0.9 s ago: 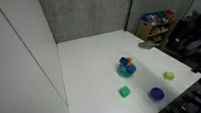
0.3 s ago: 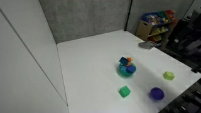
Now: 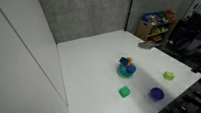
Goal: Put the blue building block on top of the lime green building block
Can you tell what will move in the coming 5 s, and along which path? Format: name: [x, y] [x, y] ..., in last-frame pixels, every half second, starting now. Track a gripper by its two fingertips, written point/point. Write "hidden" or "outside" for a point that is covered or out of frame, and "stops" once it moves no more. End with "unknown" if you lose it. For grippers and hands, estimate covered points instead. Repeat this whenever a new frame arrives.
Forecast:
blue building block: [131, 69] [131, 69] [131, 69] [131, 69] [131, 69] [131, 69] [131, 69] [131, 69] [135, 66] [141, 61] [149, 59]
gripper: [178, 48]/[168, 48] [166, 48]/[155, 49] [154, 50]/[143, 52] [146, 55]/[136, 57] [142, 61]/[133, 64] [138, 65]/[129, 68] [137, 66]/[128, 70] [135, 67]/[130, 70] [135, 62]/[129, 64] [140, 57]/[135, 58] [152, 57]/[146, 58]

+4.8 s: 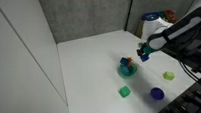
blue building block: [145, 57] [155, 62] [164, 66] [172, 70] [172, 70] stops
gripper: [147, 56]/[142, 58] [160, 60]/[154, 62] [170, 63]/[164, 66] [175, 68]/[169, 70] [175, 70]/[169, 71] [175, 70]/[170, 71] [177, 69]/[168, 71] [173, 65]/[164, 67] [162, 57]/[153, 60] [160, 42]/[150, 46] [166, 28]/[155, 30]

